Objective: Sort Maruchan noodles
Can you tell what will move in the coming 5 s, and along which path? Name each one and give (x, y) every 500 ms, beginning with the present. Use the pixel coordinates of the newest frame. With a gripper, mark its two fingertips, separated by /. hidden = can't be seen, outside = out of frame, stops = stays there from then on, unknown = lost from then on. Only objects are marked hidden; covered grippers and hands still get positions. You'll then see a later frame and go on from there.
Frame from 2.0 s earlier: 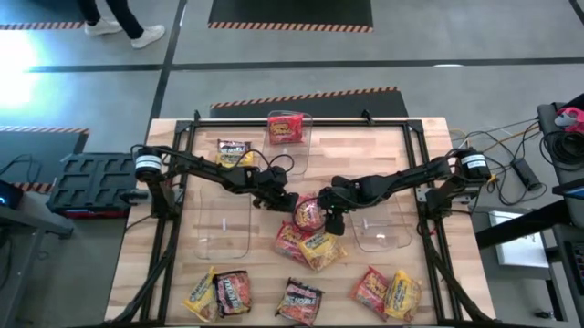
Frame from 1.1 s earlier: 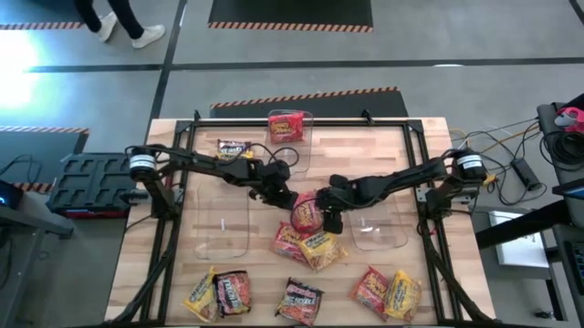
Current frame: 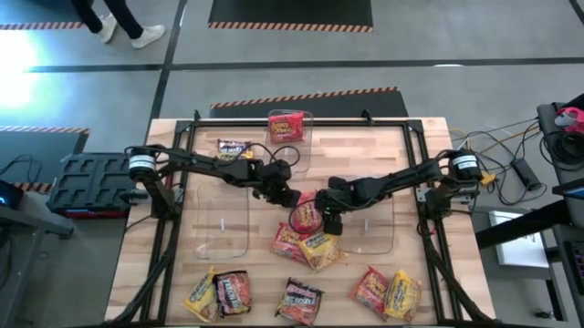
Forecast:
robot's left gripper: (289, 205)/(296, 206) (288, 208)/(295, 210) (287, 207)/(294, 210) (291, 209)/(298, 211) (298, 207)/(304, 210) (298, 207)/(304, 209) (299, 209)/(302, 210) (301, 207)/(303, 208) (301, 206)/(304, 207) (303, 205)/(305, 207) (302, 210)/(305, 212)

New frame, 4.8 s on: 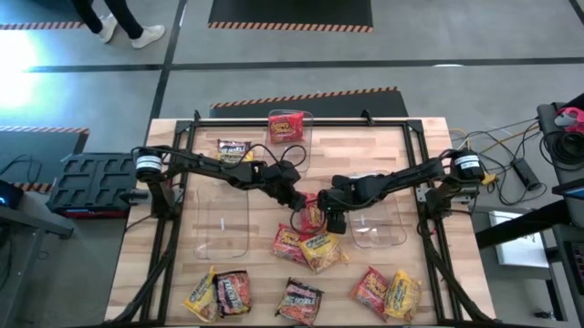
red ramen packet: (312, 212) (313, 213) (313, 214) (314, 214) (315, 213) (315, 214) (315, 211) (313, 193) (308, 164) (294, 145) (281, 130)
robot's left gripper: (303, 206)/(306, 207) (300, 213)/(305, 216) (293, 211)/(302, 215) (300, 212)/(308, 215) (307, 209)/(315, 212) (308, 213)/(312, 215) (309, 208)/(313, 210) (308, 191)/(311, 193) (302, 151)/(305, 157) (280, 118)/(283, 124) (275, 122)/(276, 128)
robot's right gripper: (328, 213)/(329, 202) (328, 213)/(329, 202) (327, 213)/(329, 202) (328, 213)/(329, 202) (328, 214)/(329, 202) (328, 214)/(329, 202) (331, 208)/(332, 197) (332, 203)/(333, 191) (333, 203)/(335, 191) (335, 186)/(338, 174) (334, 187)/(338, 175)

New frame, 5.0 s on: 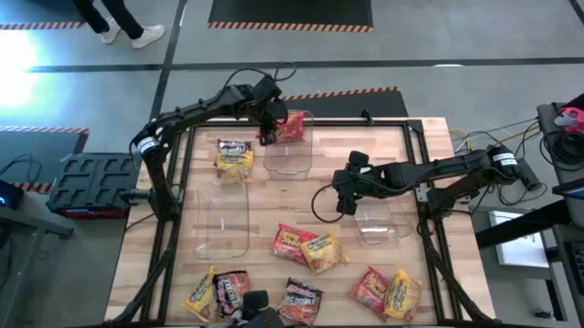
red ramen packet: (281, 130) (280, 132) (282, 138) (278, 139) stops
clear plastic bin: (288, 144) (287, 144) (285, 144) (278, 145) stops
robot's left gripper: (275, 122)/(276, 128) (276, 125)/(275, 131) (279, 133)/(278, 139) (279, 134)/(278, 140) (280, 135)/(280, 143) (279, 118)/(279, 127) (264, 132)/(265, 141) (242, 156)/(247, 165) (234, 152)/(241, 159) (232, 151)/(238, 157) (224, 156)/(231, 161)
robot's right gripper: (334, 187)/(338, 175) (333, 186)/(336, 174) (333, 186)/(336, 174) (332, 186)/(335, 174) (332, 186)/(335, 174) (332, 186)/(335, 174) (332, 186)/(335, 174) (331, 186)/(335, 174) (331, 186)/(335, 174) (331, 186)/(335, 174) (322, 186)/(325, 174)

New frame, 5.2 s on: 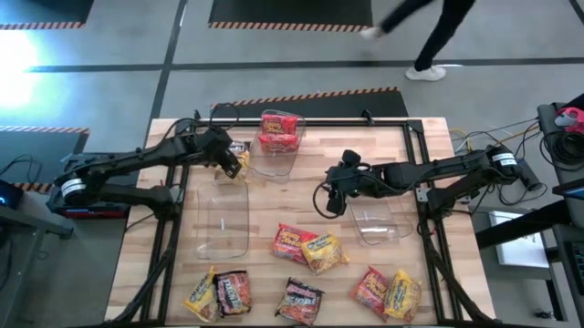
robot's left gripper: (228, 154)/(235, 159) (255, 161)/(259, 167) (274, 200)/(276, 207) (293, 227)/(295, 234) (295, 233)/(297, 239) (297, 243)/(300, 247) (301, 244)/(304, 249) (303, 234)/(307, 239) (310, 241)/(313, 246) (312, 231)/(315, 237) (307, 235)/(311, 240)
robot's right gripper: (321, 186)/(325, 174) (324, 207)/(327, 197) (328, 247)/(329, 237) (337, 269)/(338, 259) (337, 269)/(338, 260) (337, 268)/(338, 258) (337, 268)/(338, 258) (337, 267)/(338, 258) (335, 263)/(336, 254) stops

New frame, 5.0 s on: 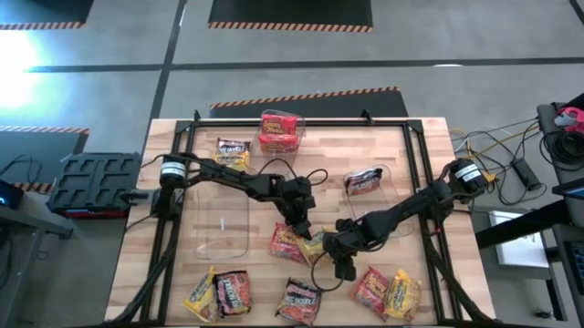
red ramen packet: (290, 242) (289, 242) (288, 242) (287, 241) (280, 237) (276, 233) stops
yellow ramen packet: (318, 247) (315, 244) (312, 241) (313, 239) (311, 231) (289, 220) (257, 211) (229, 201) (220, 188) stops
robot's left gripper: (307, 235)/(311, 240) (309, 239)/(313, 243) (310, 240)/(312, 242) (309, 240)/(312, 242) (307, 235)/(309, 238) (297, 212)/(298, 217) (255, 206)/(258, 212) (216, 200)/(218, 207) (209, 200)/(209, 207) (218, 196)/(217, 203) (223, 192)/(222, 203)
robot's right gripper: (334, 261)/(335, 252) (331, 253)/(331, 243) (327, 252)/(327, 242) (337, 248)/(337, 238) (339, 245)/(339, 235) (339, 239)/(339, 229) stops

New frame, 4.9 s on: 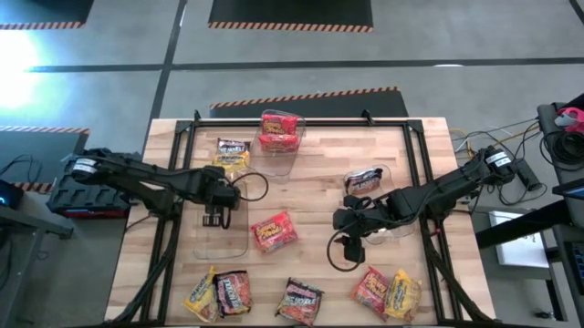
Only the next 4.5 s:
robot's left gripper: (222, 194)/(222, 203) (223, 184)/(223, 196) (225, 178)/(227, 191) (251, 195)/(256, 207) (255, 251)/(260, 262) (232, 290)/(240, 301) (209, 304)/(220, 311) (208, 291)/(223, 299) (218, 284)/(231, 292) (224, 279)/(234, 286)

